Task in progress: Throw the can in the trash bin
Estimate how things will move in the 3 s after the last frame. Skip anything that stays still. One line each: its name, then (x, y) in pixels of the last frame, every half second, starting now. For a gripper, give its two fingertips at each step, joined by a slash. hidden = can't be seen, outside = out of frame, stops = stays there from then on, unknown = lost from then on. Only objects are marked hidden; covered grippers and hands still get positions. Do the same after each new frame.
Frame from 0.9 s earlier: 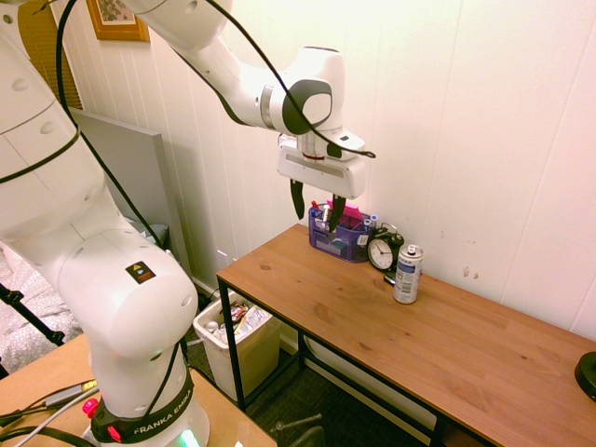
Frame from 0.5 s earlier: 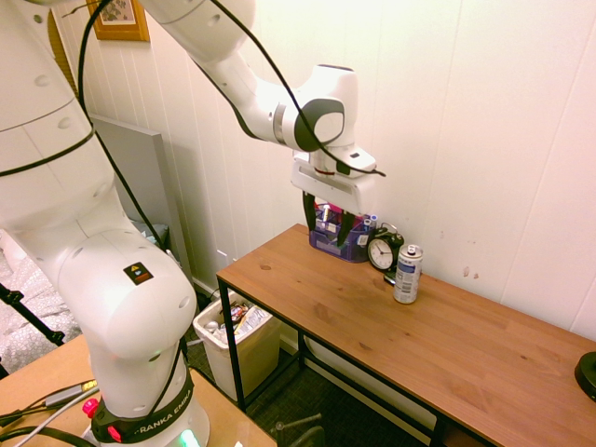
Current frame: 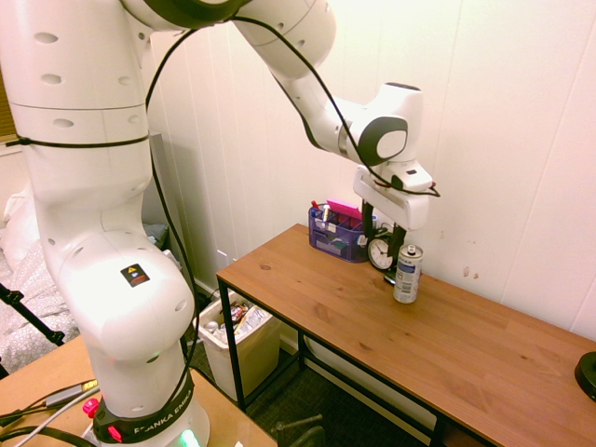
silver can with blue label: (408, 274) (408, 274) (408, 274) (393, 260) (347, 220) (288, 191) (244, 183)
gripper: (390, 255)/(369, 236) (407, 263)/(388, 245) (414, 266)/(395, 248) (414, 263)/(403, 252) (391, 233)/(378, 224) (268, 156)/(257, 153) (249, 182)/(238, 177)

